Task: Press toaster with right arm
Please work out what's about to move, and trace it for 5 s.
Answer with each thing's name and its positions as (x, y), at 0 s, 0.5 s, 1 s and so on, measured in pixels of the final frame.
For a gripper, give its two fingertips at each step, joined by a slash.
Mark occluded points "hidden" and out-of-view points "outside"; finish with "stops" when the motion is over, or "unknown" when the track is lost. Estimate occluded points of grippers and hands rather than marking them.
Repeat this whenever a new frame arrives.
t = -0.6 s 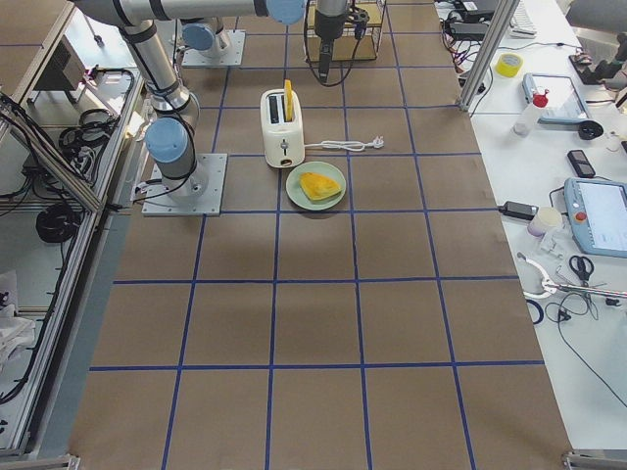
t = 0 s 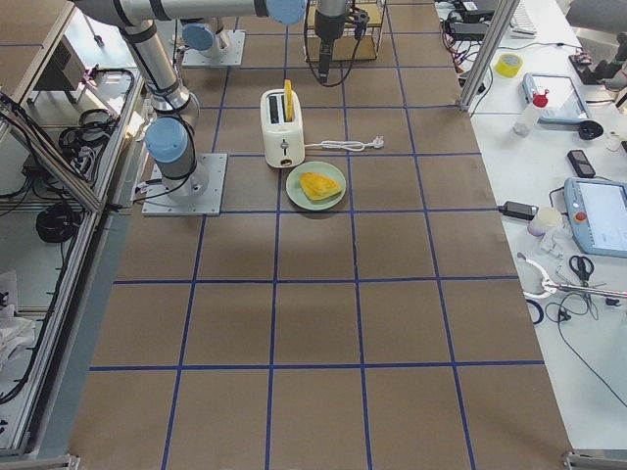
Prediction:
black robot gripper: (322, 82)/(324, 82) (322, 84)/(325, 84) (322, 86)/(325, 86) (323, 89)/(326, 89) (324, 93)/(327, 93) (325, 100)/(328, 100) (325, 109)/(328, 109) (324, 119)/(327, 119) (308, 129)/(311, 129) (292, 139)/(295, 139) (284, 141)/(287, 141)

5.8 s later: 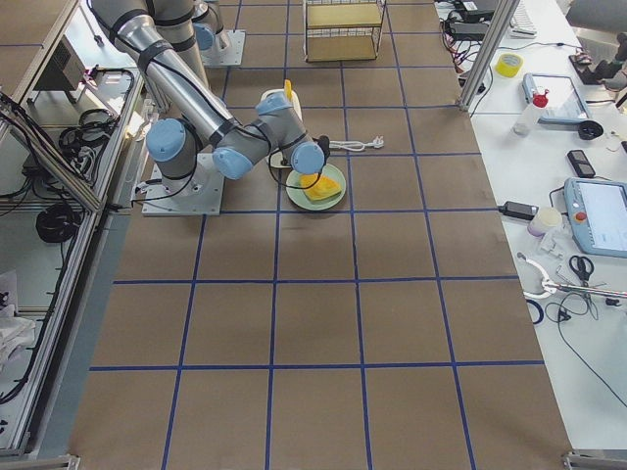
black robot gripper: (283, 144)/(286, 144) (283, 148)/(286, 148) (284, 151)/(287, 151) (284, 155)/(287, 155) (284, 153)/(287, 153) (284, 152)/(287, 152) (291, 151)/(294, 151) (304, 151)/(308, 151) (316, 147)/(320, 148) (321, 124)/(325, 125) (327, 101)/(330, 102)

